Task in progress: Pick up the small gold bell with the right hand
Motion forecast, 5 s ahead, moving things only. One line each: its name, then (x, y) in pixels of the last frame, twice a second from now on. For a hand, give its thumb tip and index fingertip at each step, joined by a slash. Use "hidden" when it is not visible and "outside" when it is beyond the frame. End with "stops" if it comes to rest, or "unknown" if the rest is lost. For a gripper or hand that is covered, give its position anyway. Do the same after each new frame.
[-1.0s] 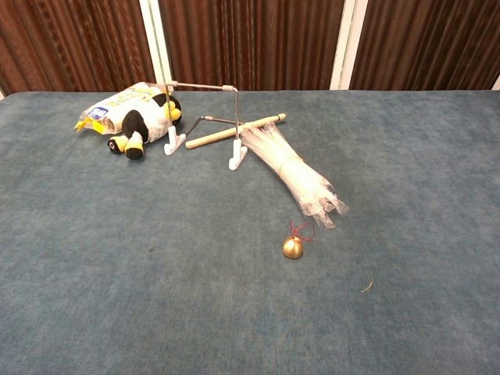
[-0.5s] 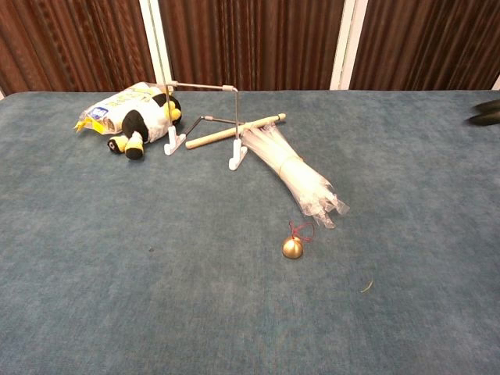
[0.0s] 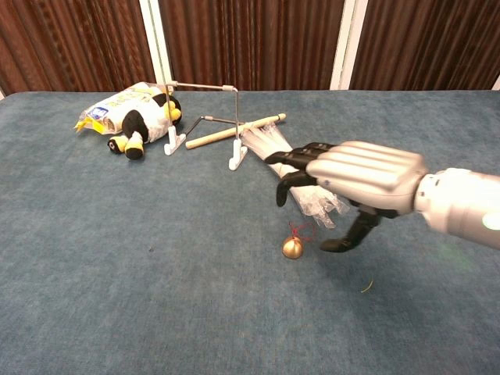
small gold bell with red string: (293, 247) (293, 247) (293, 247) (293, 247) (292, 247) (290, 246) (282, 229) (291, 216) (312, 227) (320, 252) (322, 258)
robot hand: (322, 247)/(280, 205) (307, 246)/(286, 225) (302, 247)/(292, 234) (298, 245)/(295, 237) (294, 242)/(291, 237) (289, 241)/(287, 237) (286, 222)/(284, 218) (297, 209)/(295, 203) (317, 221)/(315, 216) (323, 246)/(321, 241) (330, 240)/(304, 219)

